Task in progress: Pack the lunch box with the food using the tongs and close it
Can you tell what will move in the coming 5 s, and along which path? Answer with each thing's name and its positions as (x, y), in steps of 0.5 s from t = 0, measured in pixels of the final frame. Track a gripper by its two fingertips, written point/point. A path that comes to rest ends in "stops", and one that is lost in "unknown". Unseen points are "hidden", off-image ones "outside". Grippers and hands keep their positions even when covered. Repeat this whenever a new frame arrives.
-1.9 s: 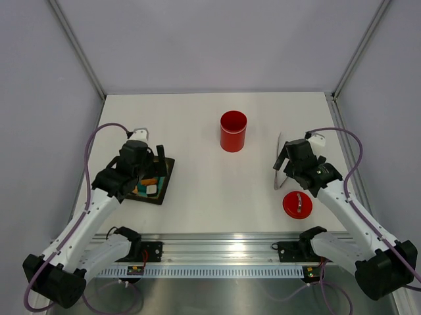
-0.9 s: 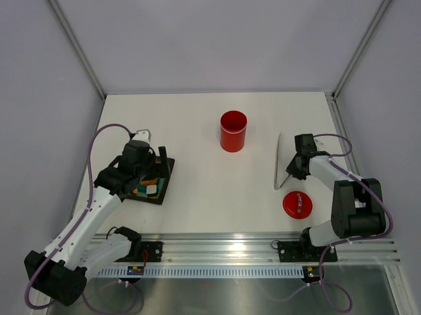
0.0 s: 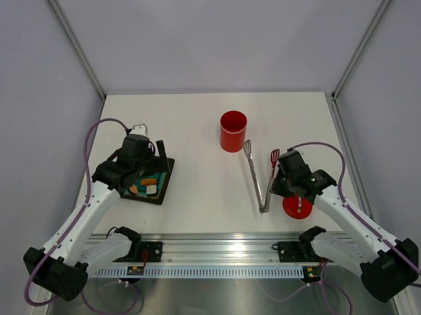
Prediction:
metal tongs: (262, 175) (231, 189) (211, 185) (215, 185) (216, 186) (216, 186) (215, 184) (213, 183) (194, 181) (169, 189) (157, 197)
robot's left gripper: (143, 168)/(167, 164) (141, 171)/(165, 165) (140, 174)/(163, 168) (148, 176)/(171, 171) (192, 189)/(217, 190) (204, 197)/(227, 198) (203, 196)/(224, 194) (207, 191)/(218, 189) (192, 188)/(195, 188) (164, 186)/(168, 186) (153, 198)/(160, 197)
robot's right gripper: (271, 190)/(271, 190) (243, 202)/(243, 202) (220, 194)/(223, 194) (220, 179)/(241, 182) (267, 163)/(289, 172) (269, 169)/(291, 177) (267, 172)/(289, 180) (266, 173)/(288, 181) (264, 172)/(286, 181) (264, 172)/(286, 180) (262, 170)/(284, 178)

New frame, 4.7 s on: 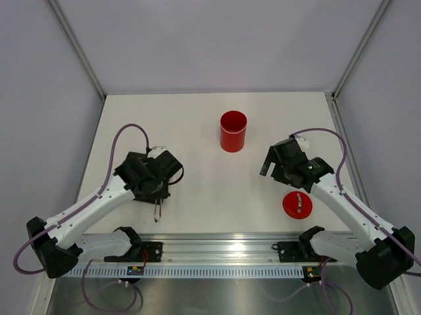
metal tongs: (159, 194) (156, 199) (153, 192) (152, 190) (151, 192) (150, 195) (149, 196) (150, 197) stops
robot's left gripper: (158, 194)/(162, 194) (154, 200)/(161, 199) (151, 203)/(160, 202) (149, 197)/(157, 195) (146, 200)/(155, 198) (144, 203)/(153, 200) (142, 204)/(153, 200) (142, 205)/(153, 202) (142, 206)/(154, 203) (143, 208)/(155, 205) (144, 211)/(153, 208)

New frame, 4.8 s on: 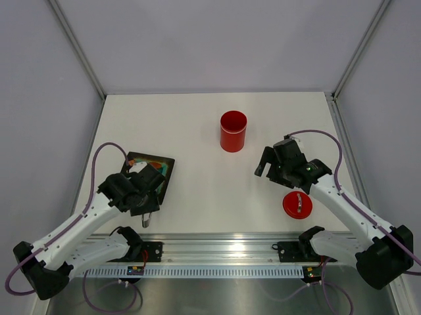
metal tongs: (149, 202) (150, 196) (153, 187) (159, 171) (164, 161) (169, 155) (180, 150) (187, 147) stops
red cylindrical lunch box: (233, 131) (233, 131) (233, 131) (233, 131) (217, 136) (203, 141) stops
white sushi piece: hidden hidden (160, 170) (168, 153) (173, 142) (179, 137) (190, 132) (196, 130) stops
robot's left gripper: (143, 211)/(154, 208) (146, 204)/(155, 202) (146, 195)/(155, 193) (154, 176)/(163, 175) (157, 167)/(166, 166) (163, 163)/(172, 162) (178, 156)/(186, 156) (182, 151)/(190, 151) stops
robot's right gripper: (256, 172)/(277, 180) (256, 173)/(277, 180) (263, 162)/(281, 170) (258, 124)/(271, 134) (231, 123)/(242, 134) (217, 132)/(228, 144) (215, 138)/(227, 150) (222, 139)/(236, 150) (237, 154)/(252, 165) stops

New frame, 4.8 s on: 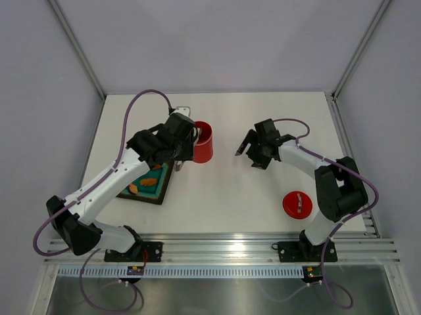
metal tongs: (190, 147) (190, 147) (190, 147) (186, 145) (165, 143) (145, 153) (138, 166) (137, 176) (137, 184) (138, 186) (141, 188)
red cylindrical lunch box: (201, 142) (201, 142) (201, 143) (201, 144) (193, 141) (189, 138) stops
white sushi piece: (198, 132) hidden hidden hidden (189, 141) stops
robot's left gripper: (182, 153)/(191, 153) (182, 154)/(192, 154) (182, 153)/(193, 154) (184, 152)/(190, 152) (164, 149)/(169, 149) (144, 160)/(149, 159) (135, 175)/(140, 173) (137, 183)/(144, 181) (137, 195)/(145, 191) (136, 197)/(144, 192) (140, 201)/(148, 196)
robot's right gripper: (237, 154)/(252, 165) (237, 154)/(252, 165) (237, 154)/(252, 165) (233, 153)/(245, 160) (205, 150)/(217, 156) (199, 147)/(212, 152) (218, 148)/(230, 155) (220, 149)/(234, 155) stops

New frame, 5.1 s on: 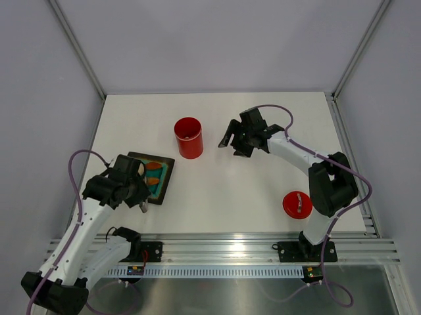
robot's left gripper: (142, 199)/(149, 194) (145, 196)/(153, 191) (148, 194)/(157, 190) (144, 195)/(154, 191) (139, 198)/(147, 196) (134, 197)/(145, 194) (137, 199)/(148, 194) (144, 196)/(152, 193) (144, 197)/(155, 193) (143, 201)/(154, 197) (141, 204)/(151, 202)
robot's right gripper: (220, 146)/(234, 153) (220, 148)/(235, 155) (221, 150)/(236, 157) (220, 150)/(235, 157) (219, 150)/(234, 157) (220, 151)/(234, 158) (220, 151)/(234, 158) (220, 151)/(234, 159) stops

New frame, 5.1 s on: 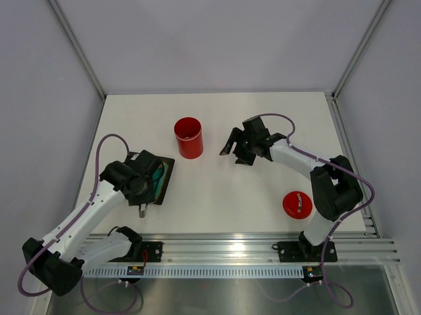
metal tongs: (145, 193) (145, 193) (149, 194) (150, 183) (159, 163) (176, 137) (180, 139) (182, 140) (183, 141) (180, 140) (149, 160)
orange fried food piece: hidden hidden hidden hidden (165, 149) (182, 122) (186, 126) (189, 128) (193, 129) hidden hidden
robot's left gripper: (141, 203)/(149, 202) (140, 204)/(152, 202) (144, 203)/(152, 202) (143, 192)/(151, 191) (150, 164)/(157, 163) (172, 141)/(179, 141) (176, 144)/(183, 144) (177, 146)/(184, 146) (177, 147)/(186, 147) (178, 146)/(183, 146) (148, 166)/(153, 165)
robot's right gripper: (221, 154)/(236, 161) (221, 154)/(236, 162) (221, 153)/(236, 161) (222, 154)/(236, 162) (226, 150)/(242, 157) (231, 149)/(247, 157) (233, 150)/(249, 158) stops

